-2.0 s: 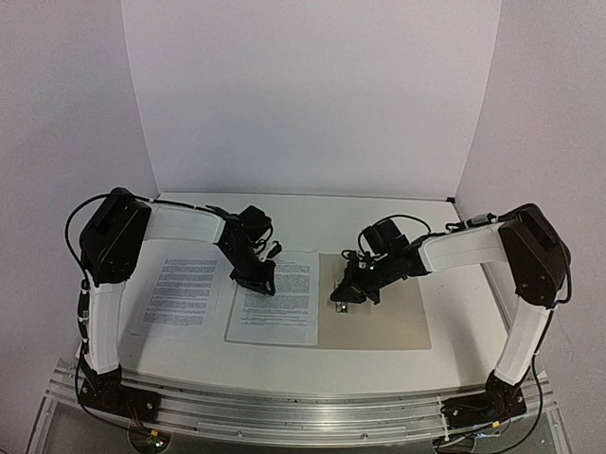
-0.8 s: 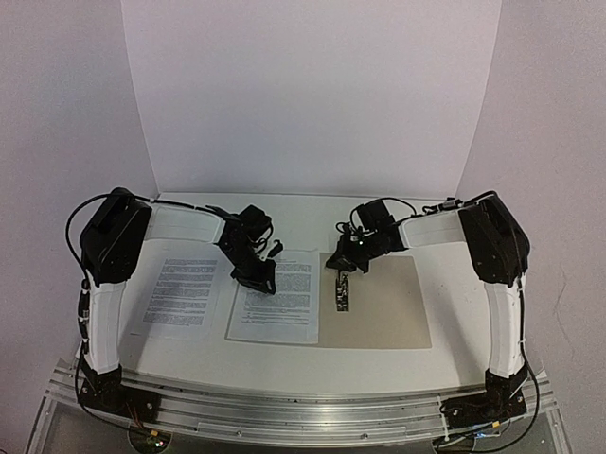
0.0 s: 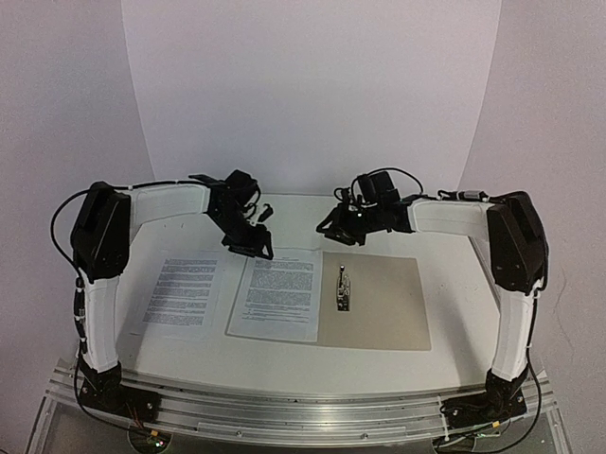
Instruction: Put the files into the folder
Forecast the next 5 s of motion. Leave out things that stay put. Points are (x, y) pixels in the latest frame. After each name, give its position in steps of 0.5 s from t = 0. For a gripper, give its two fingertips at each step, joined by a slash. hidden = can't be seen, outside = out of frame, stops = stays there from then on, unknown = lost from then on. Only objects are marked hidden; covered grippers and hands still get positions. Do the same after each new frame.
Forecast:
printed paper sheet: (180, 293) (180, 293) (180, 293) (182, 293) (183, 292) (204, 279) (248, 244) (334, 241) (384, 264) (384, 286) (382, 295)
robot's left gripper: (254, 256)/(270, 258) (122, 257)/(151, 247) (134, 285)/(157, 278) (151, 283)/(168, 277) (159, 282)/(170, 276) (157, 275)/(169, 269) (157, 229)/(171, 225) (225, 235)/(239, 238) (260, 267)/(273, 274) (257, 282)/(271, 287) (258, 281)/(272, 286)
robot's right gripper: (318, 230)/(325, 235) (221, 251)/(244, 260) (201, 294)/(225, 300) (196, 286)/(219, 294) (199, 288)/(215, 295) (208, 293)/(210, 294) (235, 236)/(237, 237) (376, 222)/(376, 223) (416, 260)/(417, 261) (404, 277)/(405, 278) (399, 278)/(399, 279)

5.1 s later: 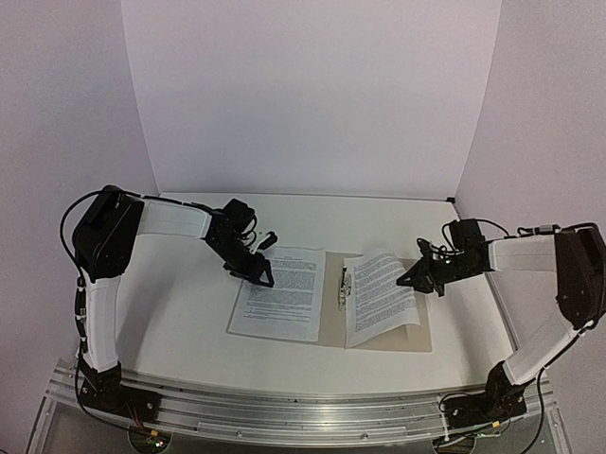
robot's right gripper: (399, 282)/(399, 283) (399, 287)/(399, 287) (400, 287)/(401, 288) (399, 285)/(399, 285) (396, 284)/(403, 292) (395, 282)/(408, 293) (393, 282)/(413, 292) (395, 275)/(422, 283) (421, 293)/(428, 295) (429, 313)/(429, 313) (427, 316)/(427, 316)

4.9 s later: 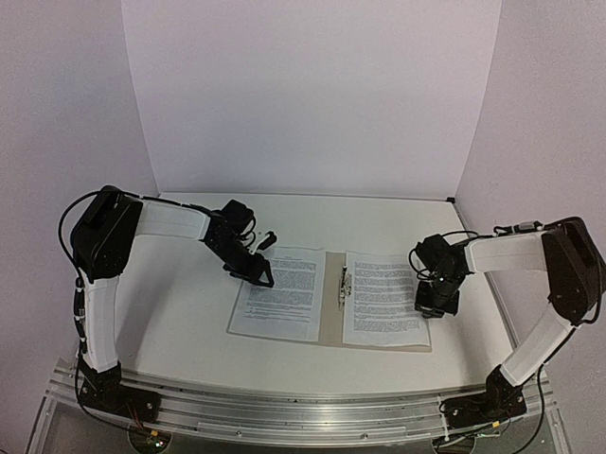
printed paper sheet: (384, 298) (384, 298) (384, 298) (384, 298) (384, 298) (384, 298) (384, 298) (384, 298) (381, 306) stops
robot's left gripper: (258, 282)/(272, 286) (258, 282)/(272, 286) (257, 278)/(270, 284) (295, 241)/(307, 244) (299, 254)/(310, 256) (299, 254)/(310, 256) (299, 254)/(311, 256) (299, 254)/(311, 256) (300, 254)/(311, 257) (323, 266)/(334, 269) (333, 274)/(344, 275)
robot's right gripper: (427, 315)/(427, 315) (431, 310)/(431, 310) (400, 266)/(407, 268) (347, 272)/(348, 272) (340, 274)/(340, 274) (350, 275)/(351, 275) (351, 276)/(352, 276) (349, 280)/(349, 280) (349, 289)/(349, 289) stops

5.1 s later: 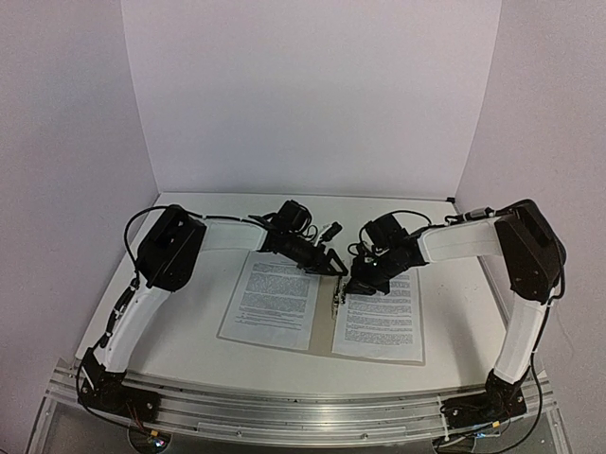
robot's left gripper: (335, 274)/(346, 274) (340, 276)/(349, 275) (344, 278)/(351, 279) (346, 279)/(350, 283) (346, 294)/(348, 301) (303, 262)/(303, 285) (287, 288)/(292, 310) (285, 288)/(291, 311) (286, 286)/(292, 308) (286, 286)/(292, 308) (284, 277)/(291, 300)
robot's right gripper: (347, 291)/(347, 291) (370, 279)/(370, 279) (385, 299)/(385, 300) (386, 301)/(386, 301) (386, 299)/(386, 300) (350, 266)/(366, 275) (399, 266)/(424, 279) (399, 279)/(425, 290) (400, 279)/(426, 288) (391, 271)/(412, 281) (384, 269)/(404, 271)

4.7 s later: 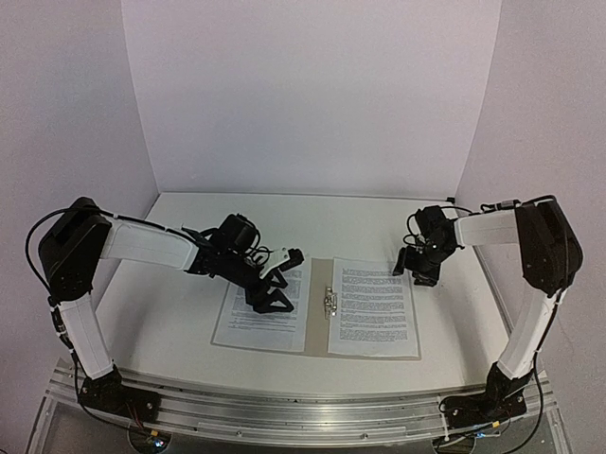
robot's left gripper: (286, 286)/(291, 309) (281, 279)/(291, 300) (273, 291)/(284, 310) (274, 291)/(285, 310) (274, 292)/(286, 311) (273, 294)/(285, 312) (281, 290)/(292, 307) (287, 292)/(299, 307) (282, 300)/(295, 311) stops
robot's right gripper: (394, 273)/(416, 282) (368, 278)/(386, 279) (357, 293)/(375, 293) (360, 297)/(377, 297) (357, 299)/(376, 298) (351, 293)/(373, 291) (331, 279)/(339, 279) (327, 294)/(334, 296) (326, 301)/(333, 302) (325, 308)/(335, 310) (316, 297)/(334, 303)

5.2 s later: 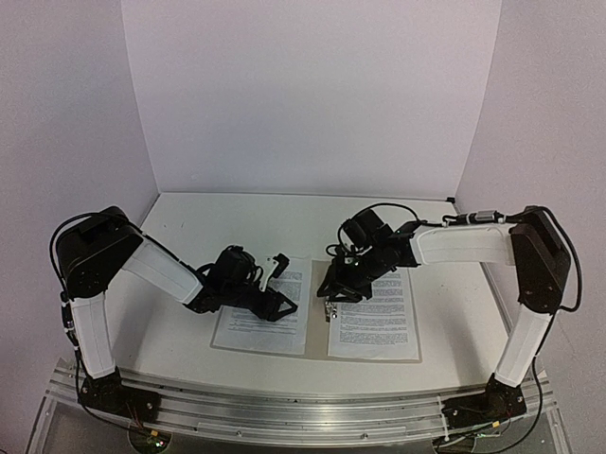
robot's right gripper: (319, 295)/(330, 299) (326, 295)/(331, 298) (325, 300)/(330, 302) (328, 309)/(330, 310) (328, 310)/(330, 311) (328, 308)/(333, 311) (328, 300)/(333, 303) (325, 303)/(333, 307) (325, 305)/(333, 309) (330, 308)/(337, 311) (337, 309)/(344, 312)

